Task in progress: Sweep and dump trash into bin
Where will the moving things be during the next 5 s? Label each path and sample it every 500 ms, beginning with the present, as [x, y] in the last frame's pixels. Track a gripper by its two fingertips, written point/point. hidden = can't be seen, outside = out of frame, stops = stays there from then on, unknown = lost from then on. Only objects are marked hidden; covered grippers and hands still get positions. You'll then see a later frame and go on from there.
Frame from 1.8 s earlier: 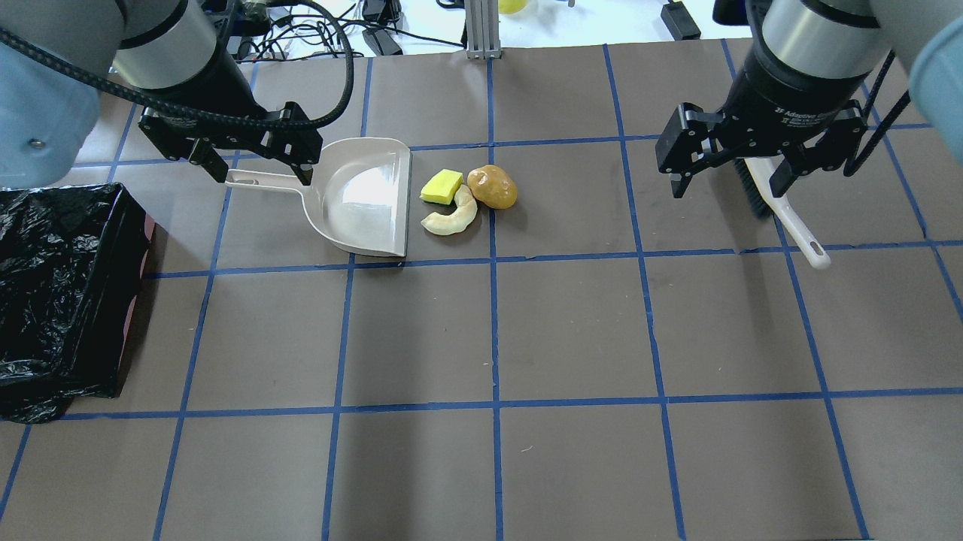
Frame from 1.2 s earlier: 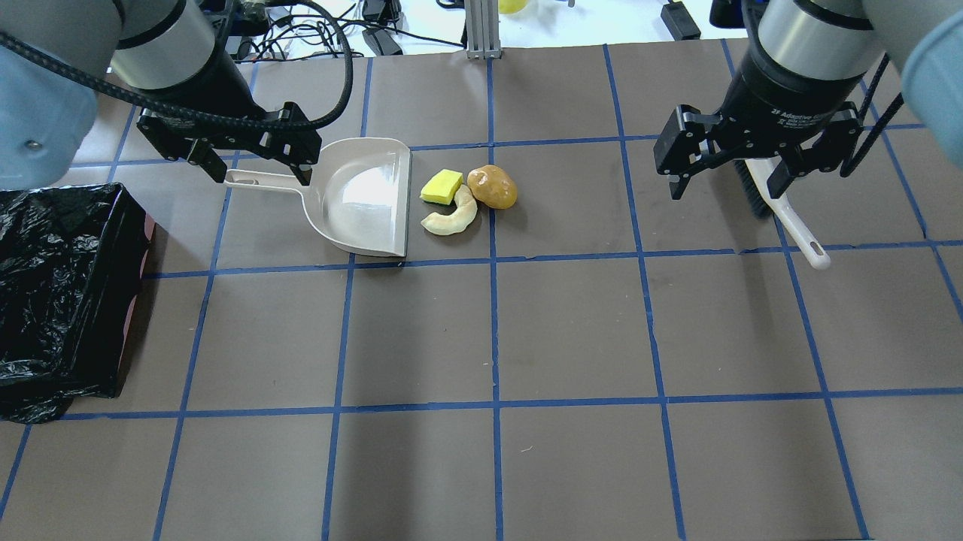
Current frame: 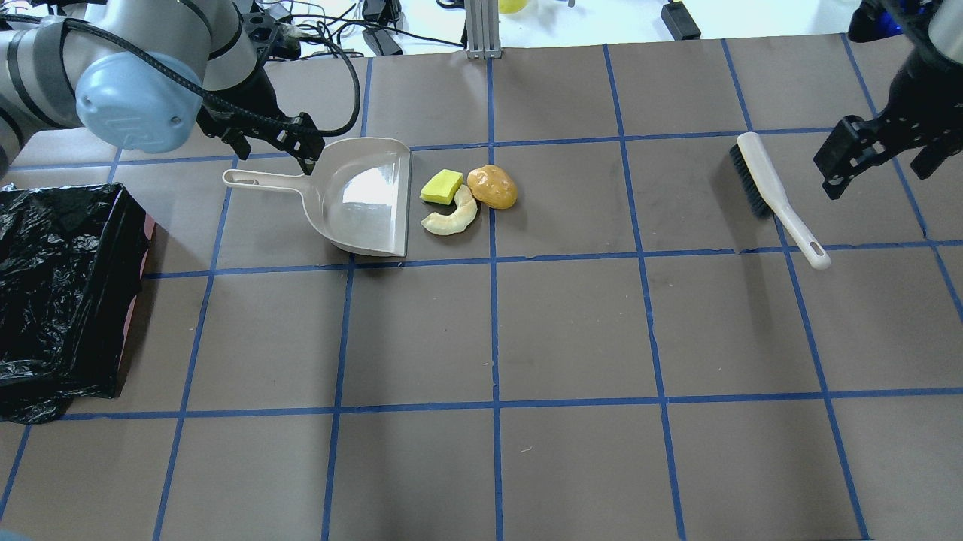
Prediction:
robot's left gripper: [250, 159]/[309, 172] [245, 149]/[285, 179] [255, 143]/[266, 186] [260, 158]/[258, 201] [274, 166]/[271, 209] [275, 175]/[271, 217] [274, 183]/[272, 205] [274, 183]/[273, 198] stops
robot's right gripper: [829, 192]/[912, 174] [836, 191]/[904, 171] [803, 218]/[859, 197] [799, 232]/[850, 215] [793, 241]/[843, 228] [790, 249]/[837, 236] [792, 252]/[832, 242] [792, 253]/[827, 244] [785, 251]/[819, 242] [786, 249]/[816, 241] [793, 248]/[808, 244]

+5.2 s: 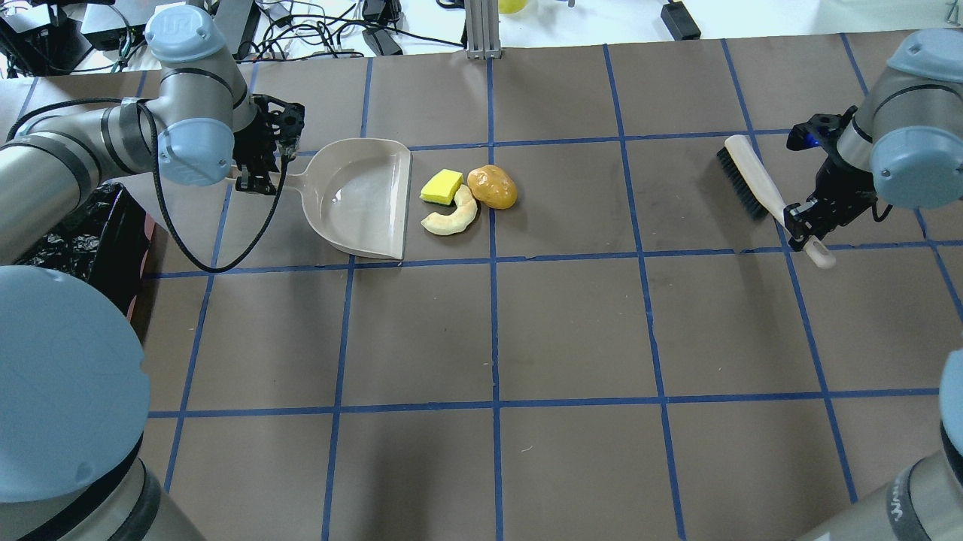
white hand brush with black bristles: [767, 195] [710, 187] [654, 178] [605, 180] [564, 192] [523, 204] [483, 213] [444, 220] [406, 222] [376, 224] [365, 222]
yellow sponge piece: [441, 186] [441, 186] [441, 186] [441, 186] [440, 186] [439, 186] [426, 195] [406, 210] [373, 225] [341, 220] [335, 214]
robot's right gripper: [794, 247]/[808, 244] [768, 229]/[784, 227] [673, 218]/[690, 217] [592, 240]/[608, 241] [548, 261]/[564, 263] [517, 262]/[533, 263] [487, 270]/[503, 271] [453, 276]/[469, 278] [409, 276]/[424, 278] [368, 277]/[384, 279] [340, 277]/[357, 281]

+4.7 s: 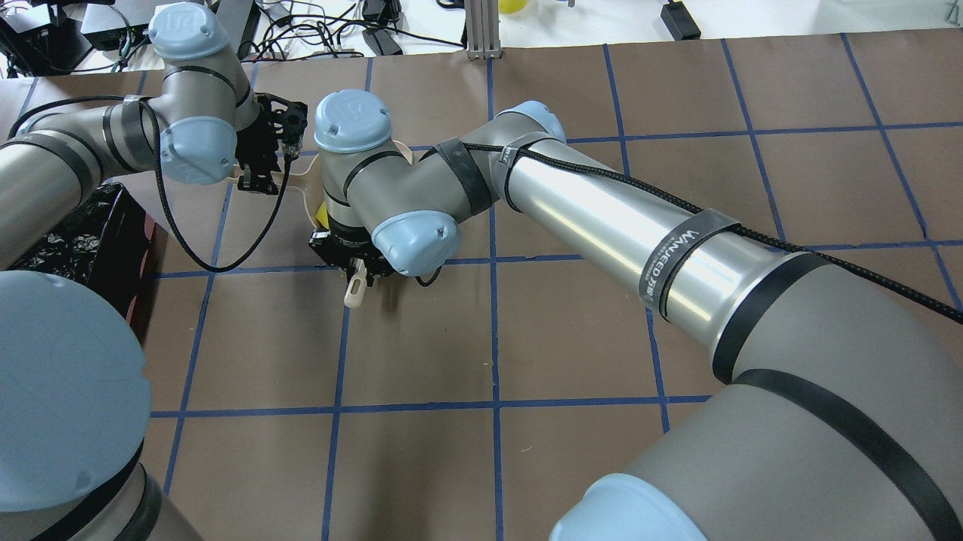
beige dustpan: [346, 195] [346, 195] [346, 194] [329, 189] [258, 174] [187, 160] [66, 185] [3, 213] hidden hidden hidden
white hand brush with black bristles: [367, 225] [363, 220] [430, 182] [515, 151] [630, 155] [744, 158] [780, 164] [779, 167] [774, 173] [772, 178] [772, 181]
yellow sponge piece: [334, 215] [335, 214] [336, 213] [319, 211] [245, 201] [171, 192] [98, 197] hidden hidden [16, 296] [27, 295]
brown potato-like lump: hidden hidden hidden [342, 162] [270, 147] [198, 133] [128, 134] hidden hidden [93, 261] [98, 251]
pale curved pastry: hidden hidden hidden [346, 212] [275, 200] [204, 188] [132, 191] hidden hidden [62, 294] [71, 284]
robot's left gripper: [276, 179]/[274, 194] [277, 179]/[274, 195] [277, 179]/[274, 194] [277, 176]/[274, 191] [251, 167]/[249, 184] [122, 165]/[118, 183] outside outside outside outside outside
robot's right gripper: [354, 279]/[370, 282] [346, 273]/[362, 277] [390, 249]/[406, 252] [518, 192]/[536, 195] [704, 189]/[724, 189] [778, 208]/[796, 207] [799, 218]/[817, 217] [793, 216]/[810, 215] [787, 222]/[804, 221] stops

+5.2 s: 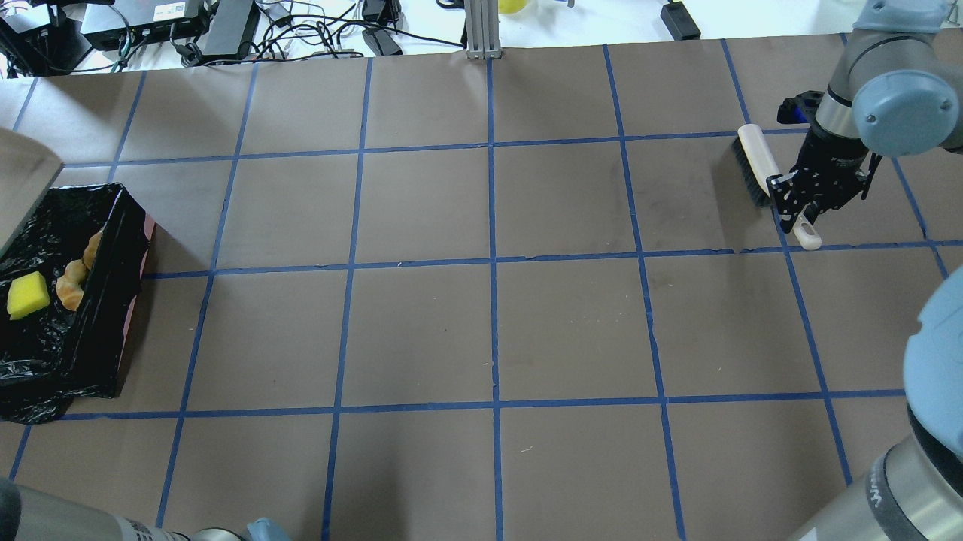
beige dustpan: [5, 177] [82, 171] [217, 175] [267, 181] [317, 187] [338, 188] stops
robot's left gripper: outside outside [139, 148]/[131, 164] [230, 170]/[225, 184] [264, 180]/[261, 194] [268, 177]/[265, 191] [270, 177]/[268, 192] [277, 167]/[272, 197] [264, 149]/[262, 189] [241, 148]/[251, 190] [208, 171]/[235, 213]
robot's right gripper: [785, 230]/[802, 229] [786, 231]/[802, 230] [783, 233]/[803, 232] [783, 225]/[811, 223] [802, 172]/[859, 167] [804, 132]/[883, 127] [734, 128]/[817, 120] [709, 135]/[791, 126] [678, 141]/[759, 133] stops

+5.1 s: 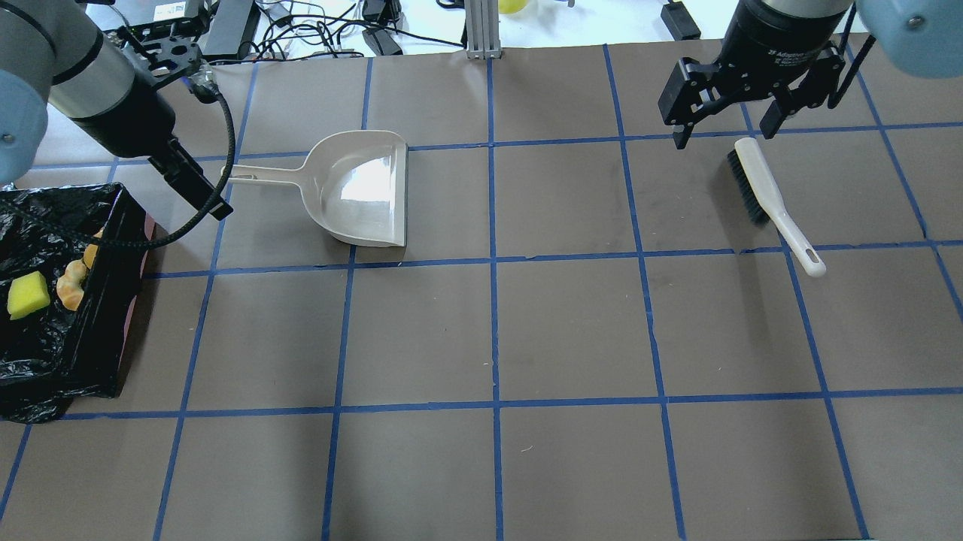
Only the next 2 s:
robot's left gripper: [197, 175]/[228, 215] [158, 193]/[218, 206] [167, 202]/[240, 192] [200, 194]/[275, 183] [178, 182]/[254, 170]

